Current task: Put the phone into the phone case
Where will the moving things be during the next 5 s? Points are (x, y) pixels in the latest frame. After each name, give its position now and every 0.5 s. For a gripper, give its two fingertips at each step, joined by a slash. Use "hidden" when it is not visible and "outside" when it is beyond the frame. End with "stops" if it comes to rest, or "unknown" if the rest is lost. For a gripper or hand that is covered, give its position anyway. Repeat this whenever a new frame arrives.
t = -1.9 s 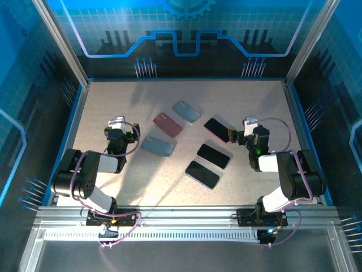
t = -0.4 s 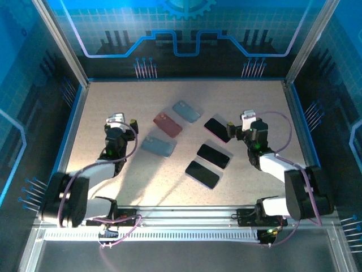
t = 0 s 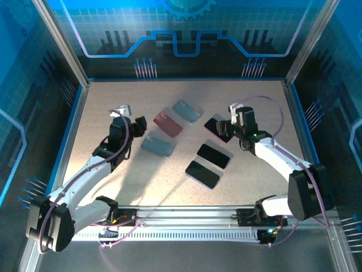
black phone with white edge: (213, 156) (213, 156) (213, 156) (212, 157) (211, 156) (211, 156) (210, 155) (210, 152) (209, 152) (207, 151) (205, 151)
robot's left gripper: (127, 120)/(140, 118) (146, 138)/(158, 136) (152, 140)/(163, 139) (153, 140)/(163, 139) (153, 140)/(163, 139) (153, 140)/(164, 139) (153, 140)/(164, 139) (153, 140)/(164, 139) (154, 141)/(164, 140) (160, 142)/(170, 142) (171, 142)/(183, 140)
robot's right gripper: (221, 123)/(238, 120) (216, 146)/(232, 147) (213, 150)/(229, 152) (207, 158)/(224, 158) (202, 158)/(220, 152) (204, 161)/(221, 154) (204, 156)/(217, 152) (201, 152)/(218, 148) (203, 153)/(215, 149) (202, 153)/(213, 149) (199, 152)/(210, 148)

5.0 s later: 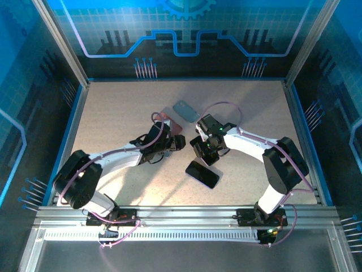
black phone with white edge: (205, 151) (204, 151) (203, 151) (203, 150) (203, 149) (203, 149) (200, 149) (197, 136) (195, 125) (197, 123) (201, 122)
robot's left gripper: (171, 142)/(183, 140) (181, 142)/(191, 140) (186, 141)/(194, 139) (187, 142)/(194, 140) (188, 143)/(194, 140) (190, 142)/(195, 140) (193, 139)/(194, 139) (190, 131)/(191, 131) (183, 119)/(183, 119) (185, 117)/(185, 116) (189, 118)/(190, 117)
robot's right gripper: (199, 152)/(210, 148) (197, 152)/(207, 148) (196, 152)/(206, 148) (197, 150)/(207, 146) (197, 150)/(208, 146) (197, 150)/(207, 146) (194, 146)/(205, 143) (202, 135)/(213, 138) (207, 129)/(214, 134) (206, 125)/(210, 130) (206, 124)/(209, 128)

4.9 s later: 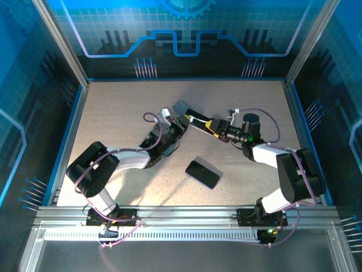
black phone with white edge: (200, 122) (202, 124) (205, 127) (210, 130) (213, 130) (213, 130) (216, 131) (218, 134) (212, 138) (203, 133) (201, 132)
pink phone case: (168, 125) (168, 125) (168, 125) (168, 125) (168, 125) (170, 126) (178, 130) (184, 133) stops
robot's left gripper: (189, 118)/(189, 117) (190, 118)/(190, 117) (181, 122)/(186, 117) (170, 119)/(175, 116) (171, 130)/(175, 128) (174, 131)/(178, 130) (188, 138)/(191, 136) (191, 139)/(195, 136) (167, 121)/(172, 117) (166, 123)/(171, 120) (166, 126)/(171, 122)
robot's right gripper: (207, 124)/(209, 128) (209, 124)/(209, 125) (211, 130)/(212, 130) (217, 130)/(218, 131) (219, 130)/(220, 131) (219, 131)/(220, 132) (222, 131)/(223, 131) (225, 136)/(226, 137) (217, 139)/(218, 140) (208, 133)/(209, 134) (206, 133)/(207, 134)

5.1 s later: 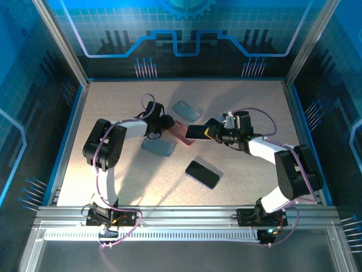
black phone with white edge: (201, 133) (200, 133) (198, 132) (196, 132) (192, 130) (188, 129) (186, 129) (183, 129) (180, 132) stops
pink phone case: (182, 133) (191, 135) (191, 135) (191, 135) (190, 134) (188, 132) (186, 132) (183, 133) stops
robot's left gripper: (167, 127)/(172, 123) (173, 138)/(178, 135) (170, 134)/(174, 131) (169, 133)/(174, 130) (171, 133)/(175, 129) (172, 132)/(176, 129) (172, 132)/(176, 129) (167, 134)/(171, 130) stops
robot's right gripper: (206, 133)/(207, 133) (205, 133)/(206, 134) (203, 130)/(204, 131) (201, 131)/(202, 132) (199, 130)/(199, 131) (193, 129)/(194, 129) (192, 129)/(193, 129) (187, 130)/(188, 131) (185, 131)/(186, 133) (182, 134)/(187, 137) (182, 133)/(191, 137)

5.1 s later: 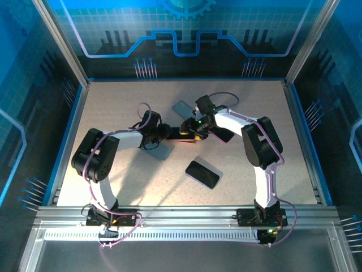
robot's right gripper: (182, 133)/(192, 137) (183, 136)/(195, 139) (183, 136)/(196, 140) (186, 135)/(196, 137) (196, 144)/(196, 144) (194, 143)/(195, 143) (194, 143)/(195, 143) (194, 145)/(194, 145) (193, 146)/(194, 146) (193, 143)/(193, 143) (193, 135)/(193, 135)

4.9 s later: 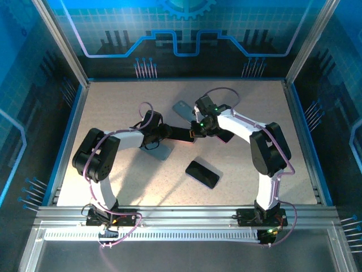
robot's right gripper: (193, 136)/(193, 136) (193, 140)/(193, 140) (193, 141)/(193, 141) (193, 144)/(193, 144) (192, 144)/(193, 144) (196, 129)/(196, 129) (198, 134)/(198, 134) (197, 138)/(198, 138) (197, 138)/(197, 138) (197, 137)/(197, 137) (194, 142)/(194, 142)

